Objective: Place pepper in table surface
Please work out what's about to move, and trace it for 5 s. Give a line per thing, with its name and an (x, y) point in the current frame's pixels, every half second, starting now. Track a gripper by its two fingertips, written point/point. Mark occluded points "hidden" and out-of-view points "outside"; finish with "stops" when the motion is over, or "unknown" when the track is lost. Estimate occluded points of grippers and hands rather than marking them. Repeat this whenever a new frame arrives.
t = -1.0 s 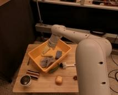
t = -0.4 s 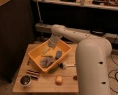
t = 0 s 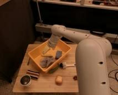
robot's right gripper: (44, 54)/(52, 50) (44, 54)/(52, 50) (44, 54)/(52, 50) (44, 54)/(52, 48) (50, 54)/(57, 46) (55, 55)/(63, 47) (58, 59)/(63, 49) (67, 72)/(68, 58) (66, 79)/(67, 65) (61, 79)/(62, 67) (57, 76)/(57, 65)

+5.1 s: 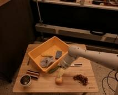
green pepper: (54, 69) (54, 69) (54, 70) (54, 70) (54, 70) (53, 70) (53, 68) (56, 63) (66, 56) (74, 52) (76, 53)
crumpled gray cloth: (47, 62) (47, 62) (45, 61) (44, 60) stops
robot's right gripper: (57, 76)/(58, 65) (57, 77)/(57, 65) (54, 76)/(53, 63) (53, 77)/(50, 65) (53, 76)/(51, 66) (52, 73)/(51, 70) (51, 71)/(51, 70) (55, 65)/(54, 64) (64, 58)/(64, 57) (72, 52)/(72, 51) (74, 54)/(74, 53)

